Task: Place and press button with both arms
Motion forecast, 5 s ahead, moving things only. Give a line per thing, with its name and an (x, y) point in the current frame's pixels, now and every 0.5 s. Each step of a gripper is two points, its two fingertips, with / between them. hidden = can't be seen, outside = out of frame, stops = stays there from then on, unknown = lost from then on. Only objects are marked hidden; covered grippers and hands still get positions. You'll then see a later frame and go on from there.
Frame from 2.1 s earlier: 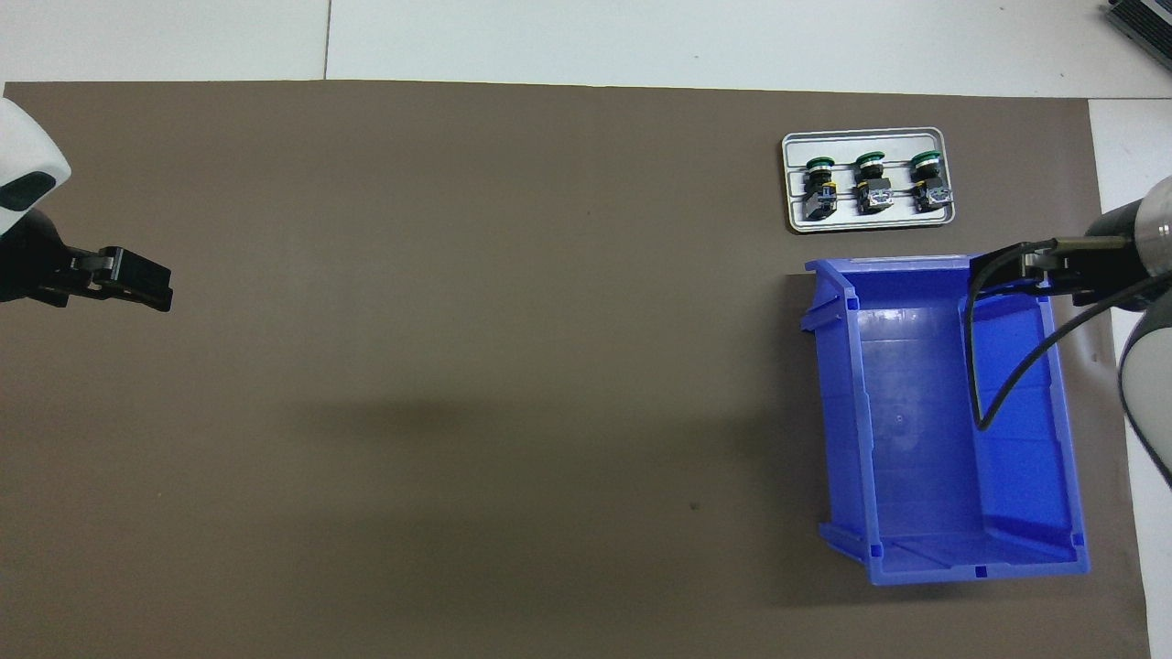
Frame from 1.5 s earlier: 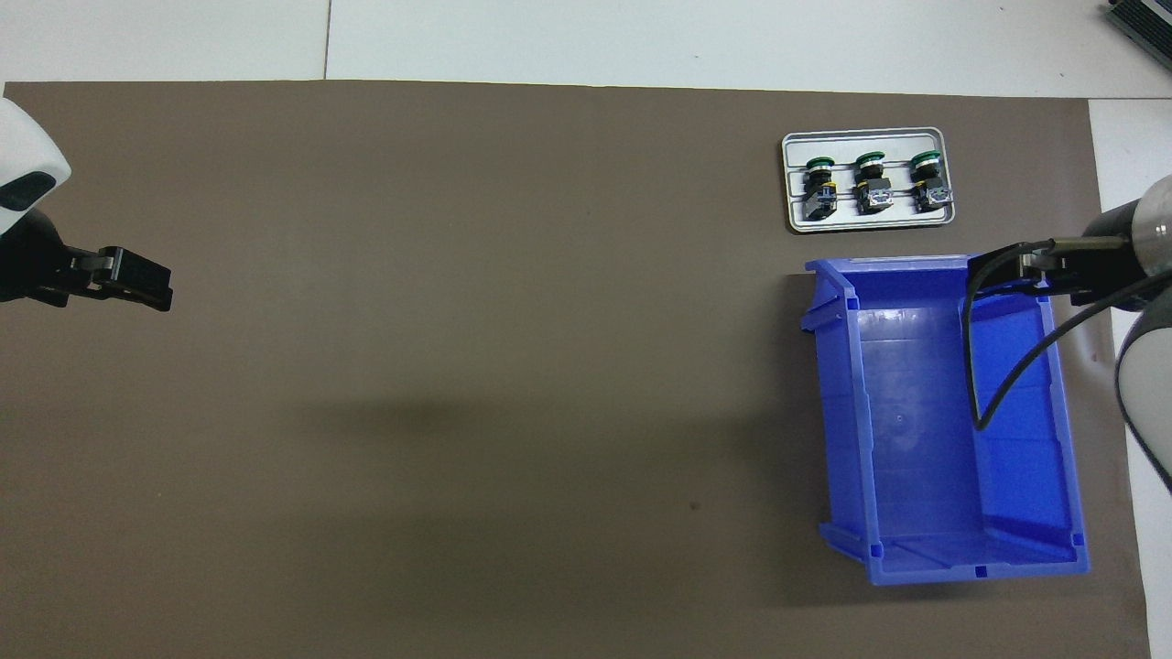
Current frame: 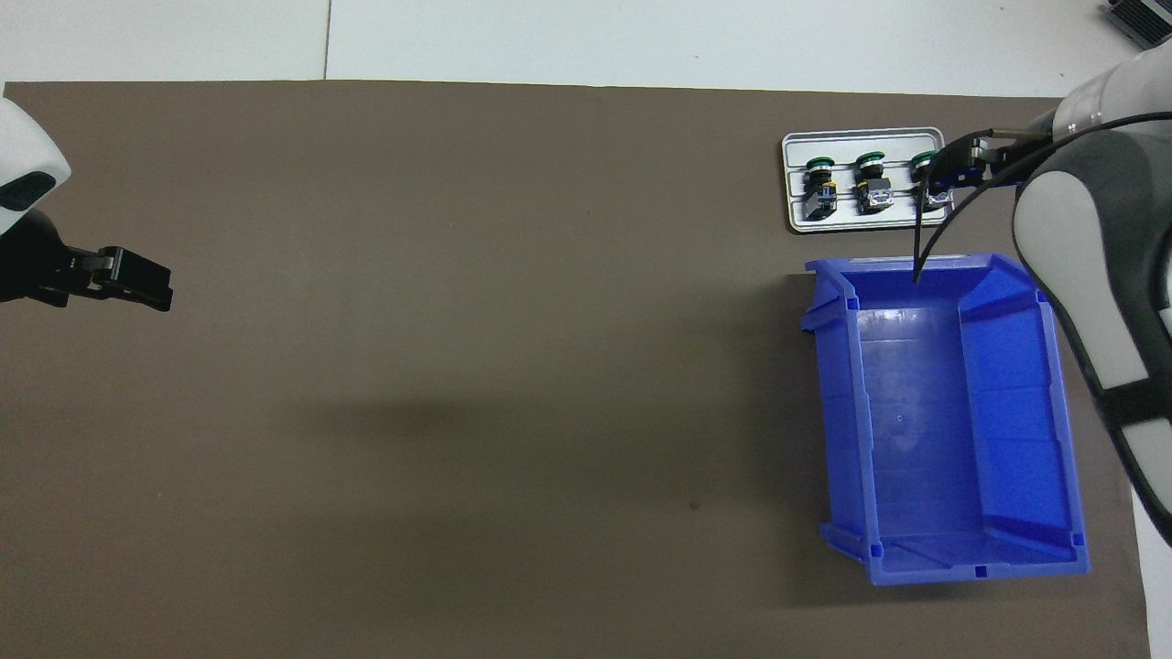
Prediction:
green-capped push button: (872, 183) (872, 183) (872, 183) (872, 183) (872, 183) (872, 183) (872, 183) (848, 186) (816, 190) (784, 195) hidden
robot's right gripper: (1006, 182)/(927, 174) (947, 152)/(879, 148) (920, 148)/(859, 149) (911, 154)/(853, 156) (906, 164)/(853, 166) (898, 173)/(851, 174) (897, 176)/(855, 177) (885, 173)/(864, 173) (908, 157)/(886, 154) (858, 179)/(838, 165) (689, 232)/(678, 209)

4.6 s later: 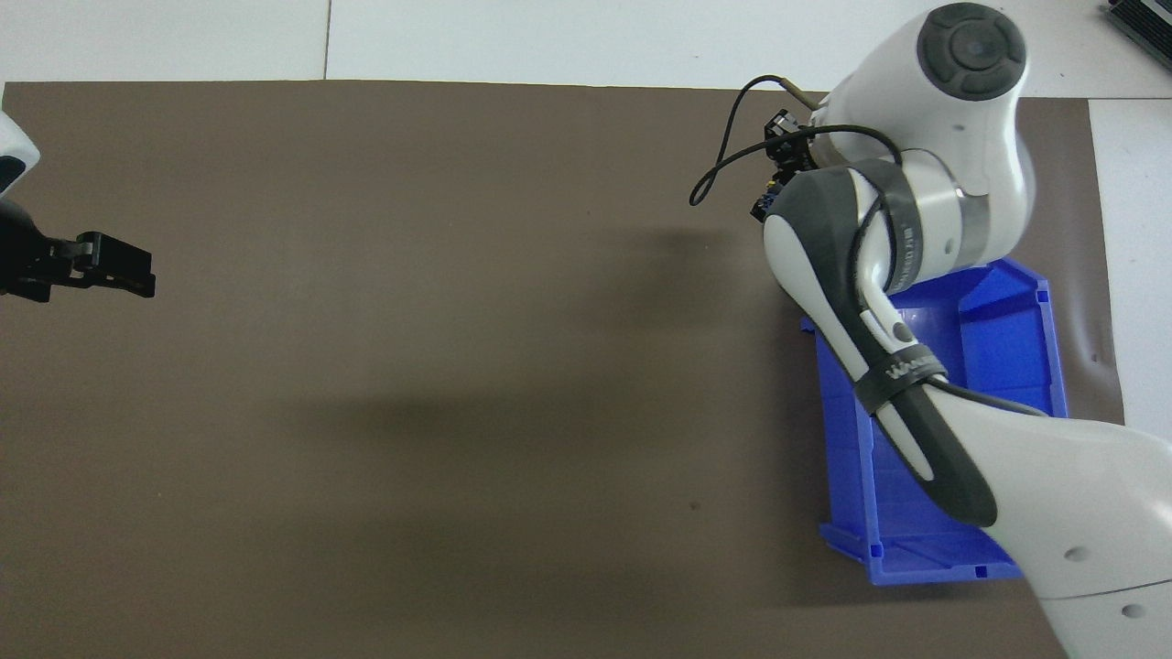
green-capped push button: (775, 196) hidden hidden hidden hidden (511, 368) (511, 368) (511, 368) hidden hidden hidden
robot's left gripper: (141, 283)/(41, 288) (141, 283)/(41, 288) (141, 283)/(41, 288) (141, 283)/(41, 288) (146, 284)/(45, 288) (163, 279)/(65, 274) (298, 289)/(224, 248) (446, 322)/(402, 263) (507, 364)/(477, 303) (519, 376)/(495, 315) (524, 374)/(504, 312)
robot's right gripper: (813, 192)/(794, 175) (643, 254)/(635, 230) (548, 337)/(545, 313) (523, 355)/(524, 332) (526, 383)/(529, 341) (539, 365)/(541, 298) (683, 321)/(667, 248) (835, 294)/(792, 224) (966, 284)/(892, 235) (1037, 278)/(947, 259) (1058, 296)/(964, 283)

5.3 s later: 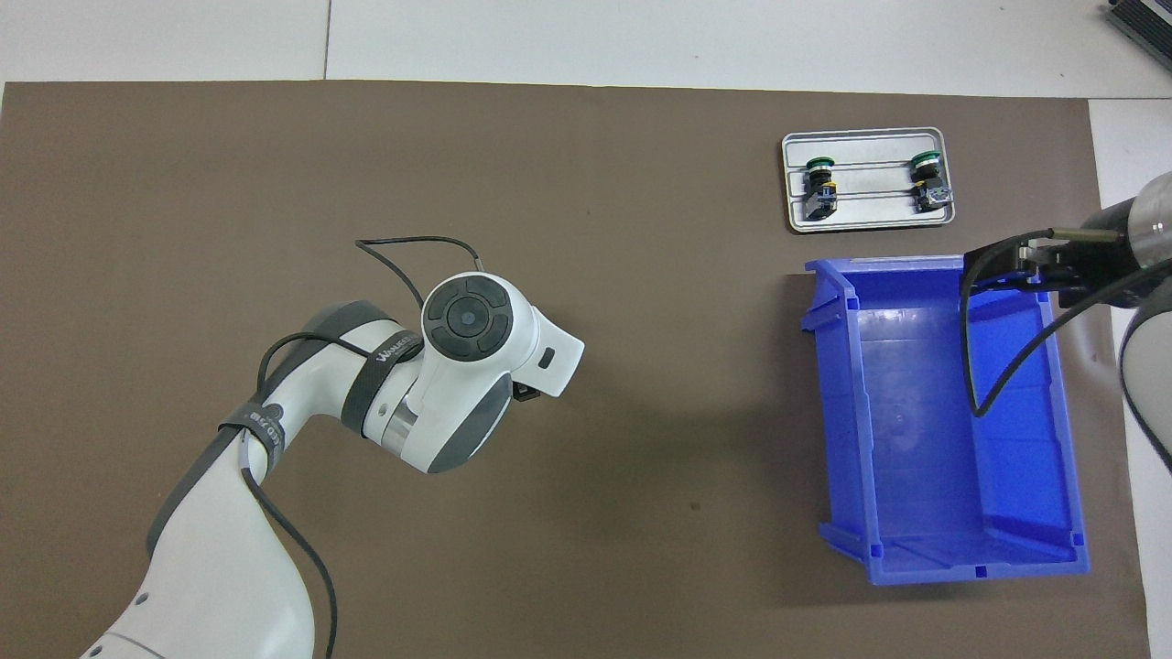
green-capped push button: hidden hidden hidden hidden hidden hidden hidden (476, 238) (442, 234) (368, 224) (348, 223)
robot's left gripper: (527, 369)/(510, 308) (524, 379)/(509, 318) (529, 380)/(517, 328) (529, 360)/(522, 331) (527, 352)/(521, 331) (517, 316)/(508, 295) (503, 290)/(490, 270) (484, 249)/(467, 231) (437, 231)/(419, 215) (367, 224)/(354, 205) (365, 253)/(356, 231)

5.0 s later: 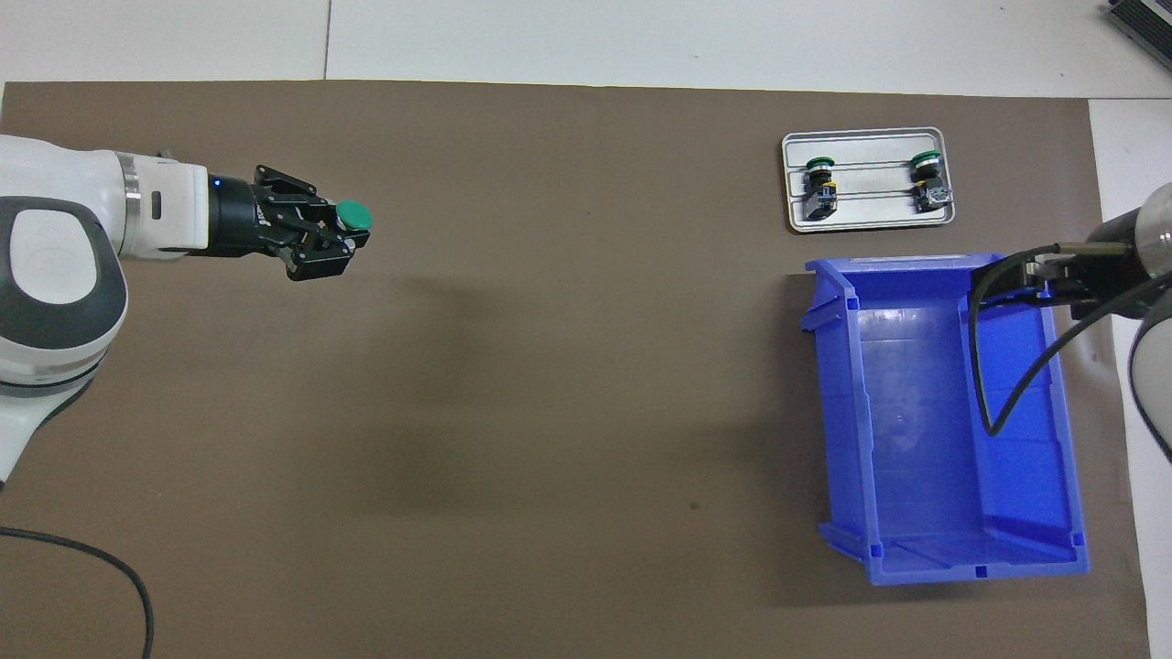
green-capped push button: (348, 223) (355, 288) (380, 321) (404, 336) (437, 354) (445, 371) (451, 388) (467, 394) (481, 399) stops
robot's left gripper: (365, 253)/(355, 232) (373, 297)/(362, 276) (398, 323)/(387, 302) (428, 330)/(416, 309) (454, 352)/(443, 332) (460, 381)/(450, 360) (470, 392)/(461, 369) (482, 392)/(473, 369) (496, 403)/(487, 380) (498, 408)/(490, 385) (497, 414)/(482, 372)

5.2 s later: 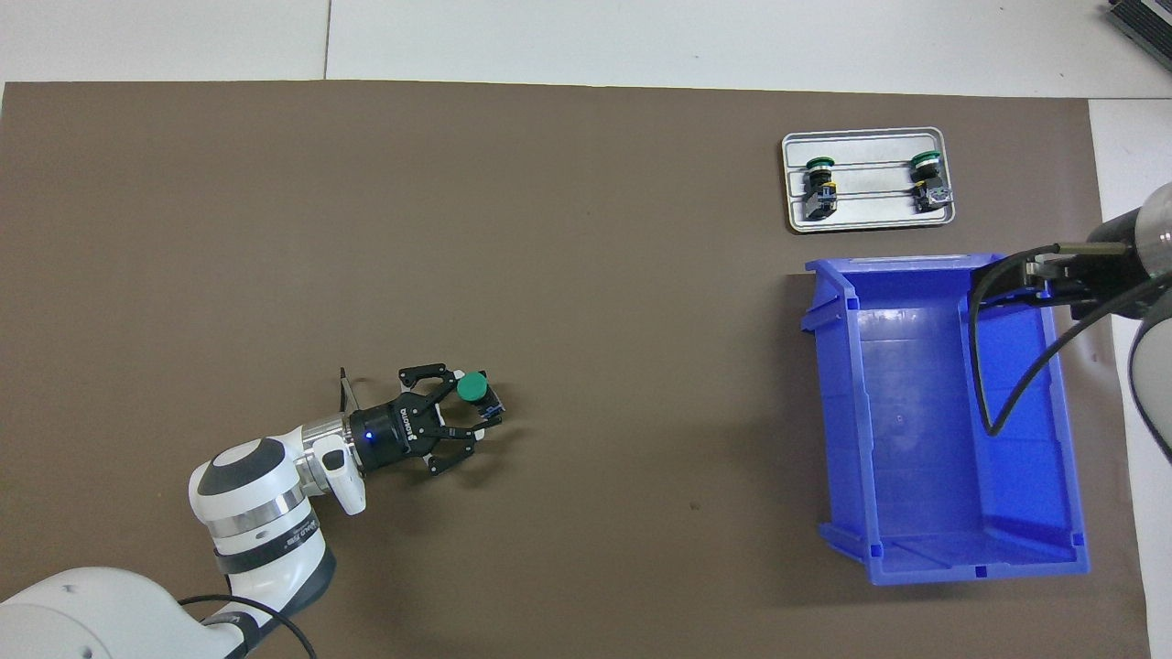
robot's left gripper: (495, 412)/(480, 370) (504, 420)/(487, 373) (500, 427)/(479, 368) (497, 422)/(475, 362) (469, 418)/(447, 359) (407, 392)/(385, 334) (357, 312)/(334, 257) (375, 313)/(335, 268) (487, 361)/(429, 335) (475, 391)/(474, 391) (483, 402)/(482, 401)

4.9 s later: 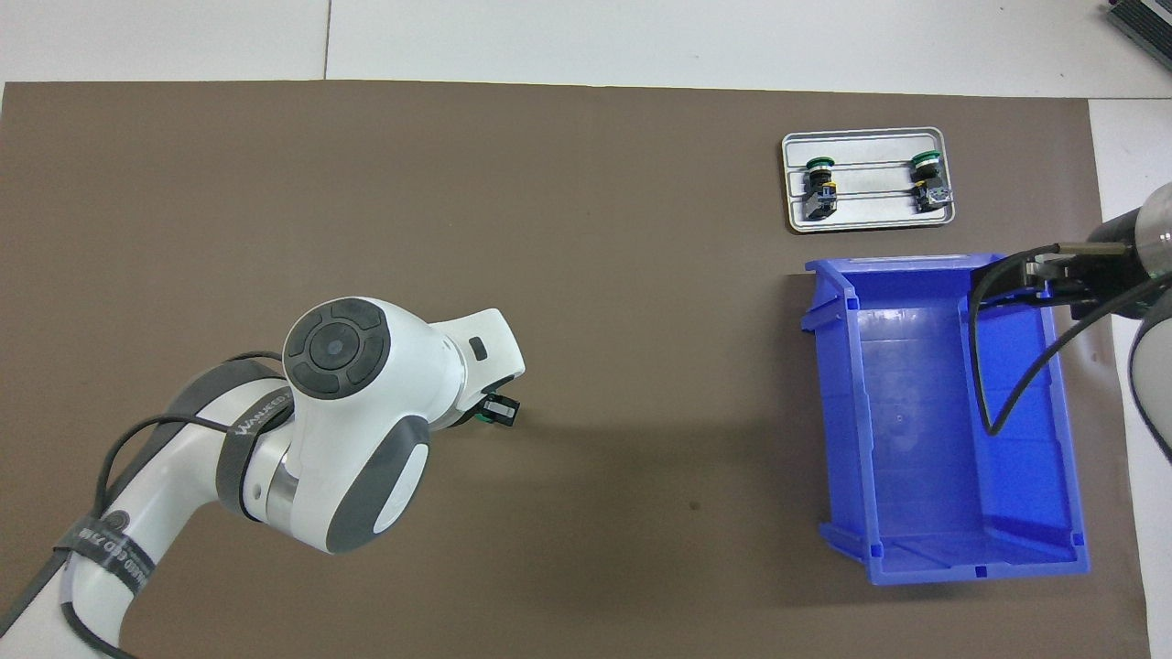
robot's left gripper: (482, 400)/(481, 400) (490, 410)/(490, 410) (490, 409)/(487, 407) (414, 350)/(389, 343) (277, 336)/(235, 332) (230, 331)/(172, 328) (221, 327)/(124, 325) (209, 325)/(112, 325) (187, 323)/(89, 326) stops
robot's right gripper: (1074, 310)/(976, 304) (1074, 310)/(976, 304) (1074, 310)/(976, 304) (1074, 310)/(976, 304) (1074, 310)/(976, 304) (1074, 310)/(976, 304) (1074, 310)/(976, 304) (1074, 310)/(976, 304) (1067, 315)/(969, 311) (923, 330)/(826, 316) (696, 366)/(616, 338)

